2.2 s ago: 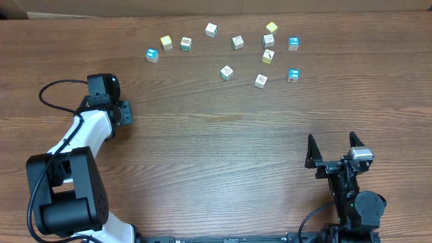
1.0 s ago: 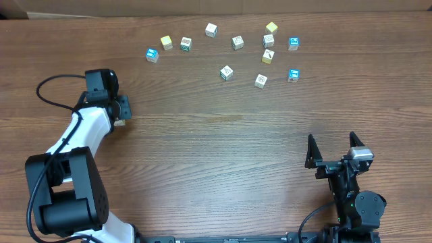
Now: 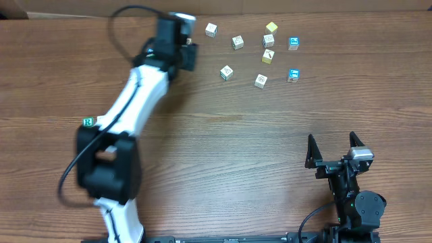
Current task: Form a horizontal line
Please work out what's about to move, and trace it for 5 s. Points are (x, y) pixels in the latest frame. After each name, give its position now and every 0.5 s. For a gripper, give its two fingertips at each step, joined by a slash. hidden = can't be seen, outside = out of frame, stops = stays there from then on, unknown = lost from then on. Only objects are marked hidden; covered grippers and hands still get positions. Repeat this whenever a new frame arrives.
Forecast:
white block with green side: (226, 73) (226, 73) (226, 73) hidden (226, 73) hidden hidden hidden hidden hidden (139, 65)
robot's left gripper: (183, 47)/(198, 52) (224, 46)/(237, 57) (223, 57)/(234, 70) (224, 62)/(233, 73) (225, 62)/(233, 72) (225, 62)/(233, 73) (224, 64)/(233, 74) (226, 65)/(232, 72) (225, 68)/(229, 72) (198, 56)/(203, 59) (137, 62)/(144, 63)

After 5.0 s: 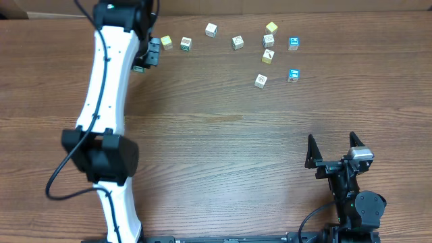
white block with green side: (139, 65) hidden hidden hidden hidden hidden hidden hidden hidden (134, 119) (134, 119)
robot's left gripper: (137, 62)/(144, 63) (125, 95)/(132, 95) (129, 109)/(135, 108) (135, 117)/(141, 117) (129, 117)/(134, 116) (130, 116)/(136, 115) (131, 116)/(136, 116) (131, 116)/(136, 115) (129, 117)/(138, 116) (129, 113)/(138, 112) (128, 106)/(138, 104)

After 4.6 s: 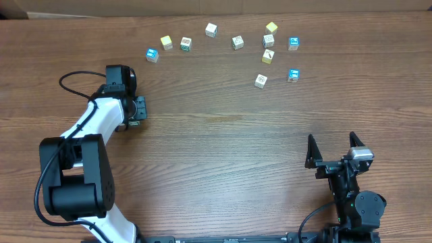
robot's left gripper: (129, 112)/(138, 111) (127, 102)/(138, 101) (125, 77)/(125, 77) (94, 69)/(94, 69) (51, 93)/(52, 93) (51, 92)/(51, 92) (51, 106)/(51, 106) (57, 118)/(57, 118) (52, 117)/(52, 117) (61, 115)/(61, 115) (58, 113)/(58, 113)
robot's right gripper: (313, 135)/(350, 132) (313, 135)/(350, 132) (313, 135)/(350, 132) (313, 135)/(350, 132) (307, 137)/(343, 131) (304, 137)/(329, 133) (304, 122)/(326, 117) (243, 89)/(265, 84) (182, 93)/(207, 77) (157, 96)/(157, 96) (142, 84)/(142, 84)

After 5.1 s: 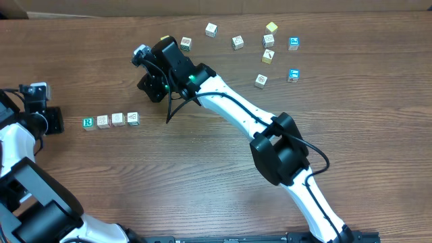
robot's left gripper: (59, 115)/(59, 115) (73, 119)/(73, 119) (78, 121)/(79, 121) (81, 119)/(81, 119) (83, 118)/(83, 118) (83, 118)/(83, 118) (83, 118)/(83, 118) (87, 115)/(87, 115) stops
robot's right gripper: (142, 86)/(142, 86) (149, 103)/(149, 103) (149, 109)/(149, 109) (148, 112)/(148, 112) (144, 117)/(144, 117) (141, 118)/(141, 118) (139, 118)/(139, 118) stops

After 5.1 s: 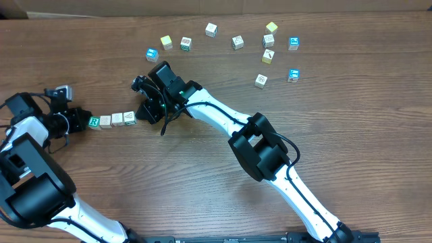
robot's left gripper: (91, 114)/(91, 114) (94, 113)/(94, 113) (93, 115)/(93, 115) (90, 119)/(90, 119) (74, 118)/(74, 118) (56, 114)/(56, 114) (85, 149)/(85, 149) (96, 152)/(97, 152) (93, 144)/(93, 144) (97, 144)/(97, 144) (96, 142)/(97, 142)
robot's right gripper: (139, 114)/(139, 114) (140, 115)/(140, 115) (140, 115)/(140, 115) (140, 115)/(140, 115) (148, 100)/(148, 100) (192, 61)/(192, 61) (215, 43)/(215, 43) (226, 42)/(226, 42) (269, 29)/(269, 29) stops

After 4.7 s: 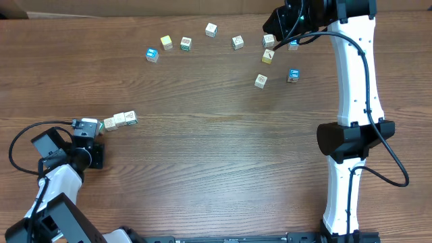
robot's left gripper: (98, 144)/(98, 144) (96, 141)/(96, 141) (96, 139)/(96, 139) (97, 138)/(97, 138) (101, 141)/(101, 141) (98, 138)/(99, 138) (97, 132)/(98, 132) (99, 130)/(99, 130) (99, 129)/(99, 129) (110, 135)/(110, 135) (115, 135)/(116, 135)
robot's right gripper: (266, 28)/(266, 28) (266, 28)/(266, 28) (266, 27)/(266, 27) (267, 40)/(267, 40) stops

